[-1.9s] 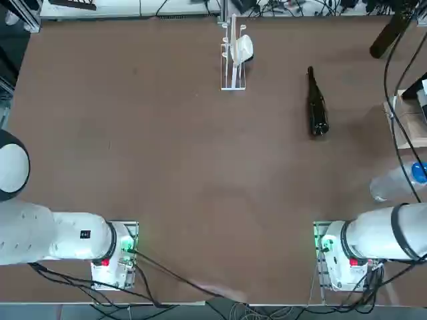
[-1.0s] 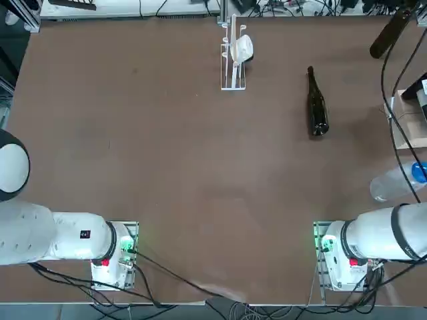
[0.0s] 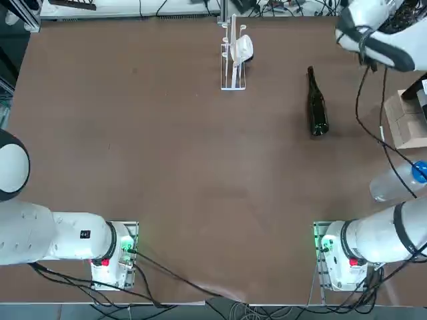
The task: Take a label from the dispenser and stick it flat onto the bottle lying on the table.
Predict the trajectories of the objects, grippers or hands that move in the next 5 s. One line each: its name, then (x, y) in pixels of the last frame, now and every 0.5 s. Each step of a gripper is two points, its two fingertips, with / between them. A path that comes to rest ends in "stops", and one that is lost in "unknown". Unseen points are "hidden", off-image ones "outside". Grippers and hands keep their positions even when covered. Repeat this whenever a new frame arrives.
right gripper: (374, 72)/(396, 69) (392, 85)/(412, 81) (403, 90)/(422, 84) (406, 91)/(423, 84) (410, 92)/(425, 83) (413, 92)/(426, 83) (416, 91)/(425, 83) (419, 89)/(423, 85) stops

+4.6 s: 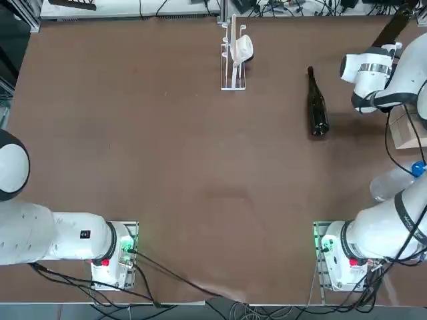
white printed label: hidden hidden hidden hidden hidden hidden hidden (383, 83) (358, 91) (347, 96) (338, 99)
right gripper: (420, 87)/(422, 85) (420, 85)/(422, 83) (420, 83)/(422, 81) (419, 81)/(422, 79) (419, 78)/(422, 77) (412, 74)/(414, 73) (398, 74)/(401, 73) (381, 78)/(384, 77) (357, 85)/(360, 85) (346, 90)/(349, 90) (337, 94)/(341, 94)

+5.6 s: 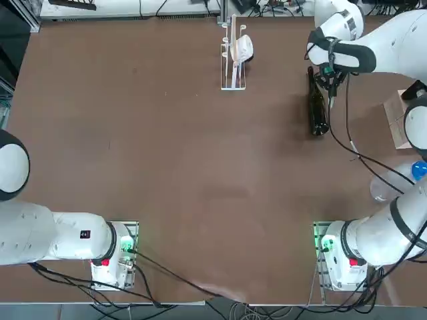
white printed label: (332, 101) (329, 102) (326, 102) (324, 102) (323, 102) (323, 102) (322, 103) stops
right gripper: (330, 97)/(334, 97) (328, 97)/(331, 97) (325, 97)/(329, 97) (323, 97)/(326, 97) (322, 97)/(325, 97) (322, 97)/(325, 97) (320, 97)/(323, 97) (319, 98)/(322, 98) stops

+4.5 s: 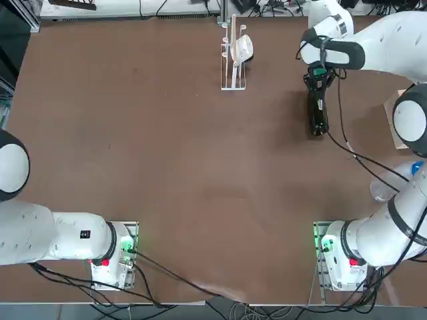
right gripper: (318, 100)/(322, 100) (318, 101)/(321, 101) (317, 101)/(321, 101) (315, 100)/(322, 100) (311, 97)/(324, 96) (307, 94)/(326, 93) (307, 92)/(326, 91) (309, 95)/(329, 93) (311, 100)/(331, 98) (312, 104)/(332, 102) (312, 107)/(331, 105)

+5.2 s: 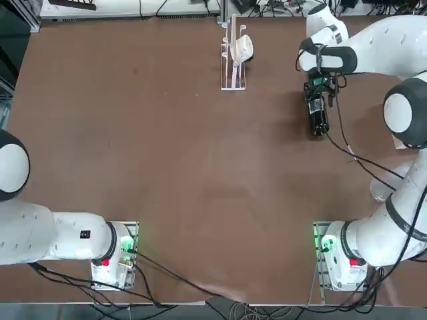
right gripper: (312, 109)/(331, 107) (312, 109)/(330, 107) (311, 111)/(330, 109) (311, 108)/(330, 105) (314, 93)/(335, 91) (325, 75)/(347, 74) (341, 56)/(364, 55) (362, 35)/(384, 35) (371, 25)/(393, 25) stops

